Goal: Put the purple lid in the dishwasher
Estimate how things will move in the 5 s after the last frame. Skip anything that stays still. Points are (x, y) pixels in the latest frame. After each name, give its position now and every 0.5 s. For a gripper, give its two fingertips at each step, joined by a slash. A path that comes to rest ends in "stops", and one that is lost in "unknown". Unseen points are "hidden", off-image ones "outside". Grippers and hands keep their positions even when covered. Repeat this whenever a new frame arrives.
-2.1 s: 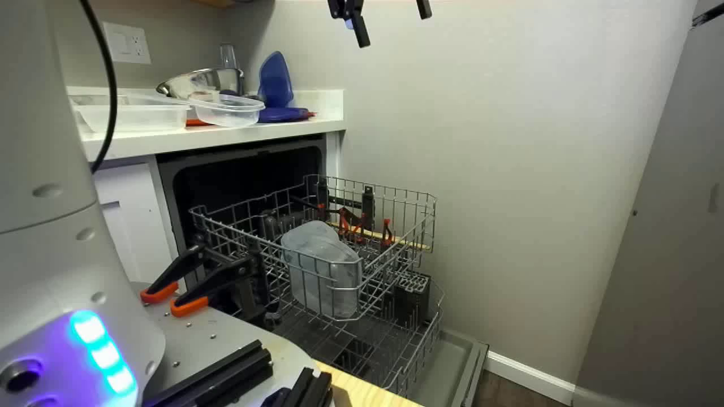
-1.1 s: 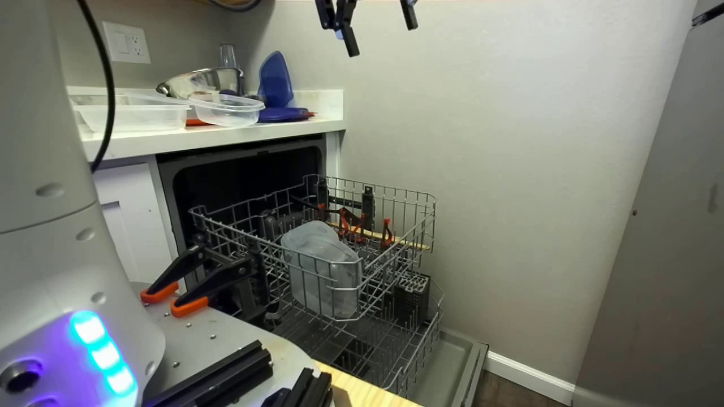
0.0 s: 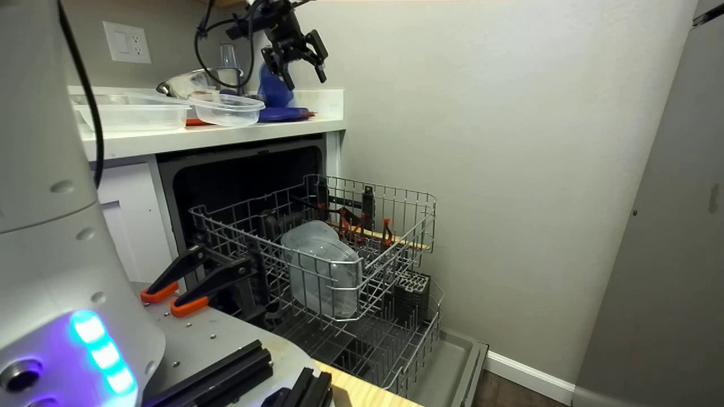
gripper: (323, 82)/(294, 89) (331, 88)/(304, 96) (320, 94)/(294, 100) (321, 94)/(295, 99) (321, 94)/(295, 99) (321, 94)/(295, 99) (321, 94)/(295, 99) (313, 93)/(288, 99) (319, 95)/(295, 96) (328, 109)/(306, 99) (318, 118)/(299, 103)

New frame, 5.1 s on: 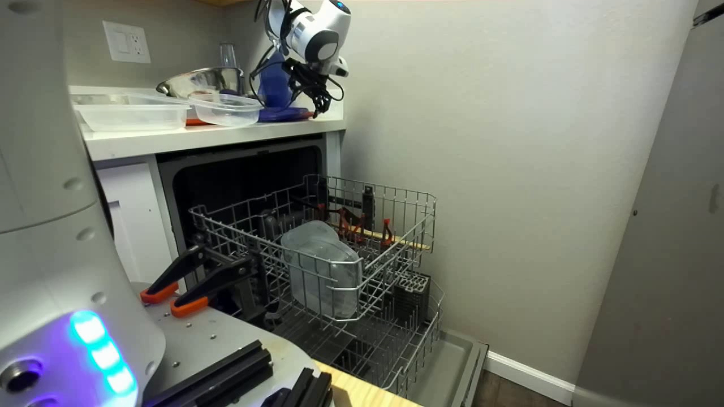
round purple lid: (279, 114) (279, 114) (278, 114) (274, 114) (270, 114) (270, 114) (268, 114) (264, 111) (257, 106) (251, 102) (245, 93)
gripper: (314, 117)/(294, 102) (305, 115)/(286, 99) (303, 121)/(285, 104) (300, 120)/(282, 103) (295, 120)/(278, 101) (296, 118)/(279, 99) (294, 119)/(277, 100) (288, 117)/(274, 102) (282, 112)/(277, 105) (278, 105)/(275, 102) (260, 80)/(257, 78)

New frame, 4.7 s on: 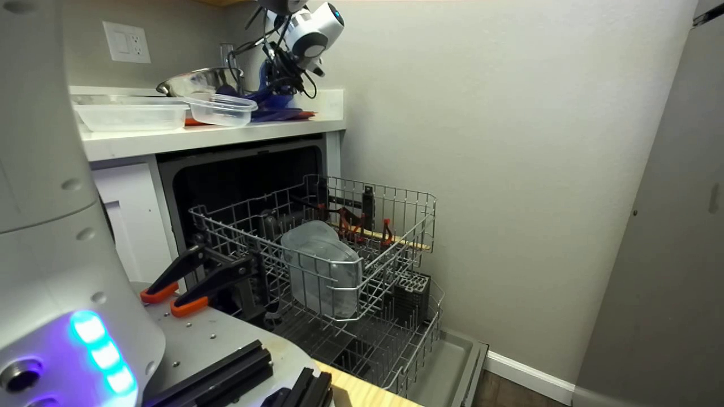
round purple lid: (248, 101) (243, 86) (261, 64) (286, 75) (311, 86) (318, 113) (291, 153) (282, 169) (286, 178) (293, 188) (297, 196)
gripper: (269, 96)/(266, 93) (262, 69)/(260, 66) (277, 47)/(274, 45) (293, 33)/(290, 32) (323, 34)/(319, 34) (330, 86)/(326, 87) (307, 130)/(304, 130) (298, 146)/(295, 146) (308, 153)/(305, 152) (313, 165)/(310, 165) (312, 176)/(309, 175)

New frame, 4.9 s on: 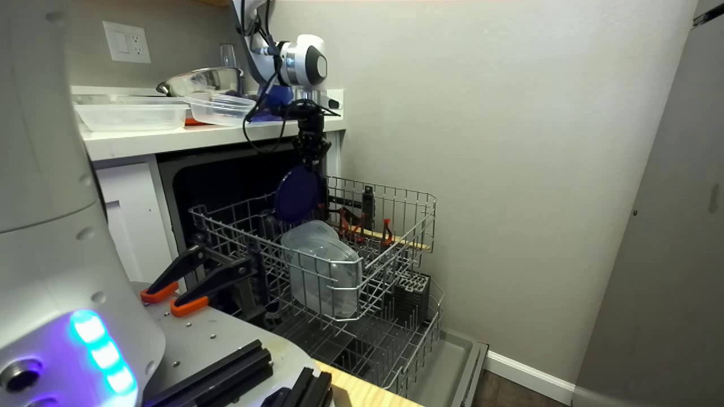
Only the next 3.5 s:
round purple lid: (297, 194) (297, 200) (300, 207) (307, 215) stops
gripper: (313, 173)/(310, 172) (312, 180)/(310, 179) (314, 183)/(308, 182) (319, 181)/(303, 178) (322, 178)/(300, 174) (323, 171)/(300, 169) (334, 135)/(310, 137) (336, 124)/(312, 127)

